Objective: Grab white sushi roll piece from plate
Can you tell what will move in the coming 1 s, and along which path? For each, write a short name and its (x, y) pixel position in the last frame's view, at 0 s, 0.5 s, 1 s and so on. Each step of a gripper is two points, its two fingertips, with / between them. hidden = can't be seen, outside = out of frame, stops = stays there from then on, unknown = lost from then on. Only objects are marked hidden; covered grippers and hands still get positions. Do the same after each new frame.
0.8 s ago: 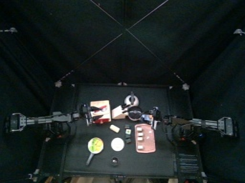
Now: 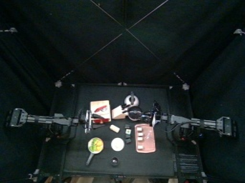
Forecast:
robot's left gripper: (104, 119)/(103, 128) (103, 124)/(102, 133) (103, 125)/(101, 134)
robot's right gripper: (139, 118)/(142, 114) (138, 129)/(143, 127) (137, 129)/(144, 127)

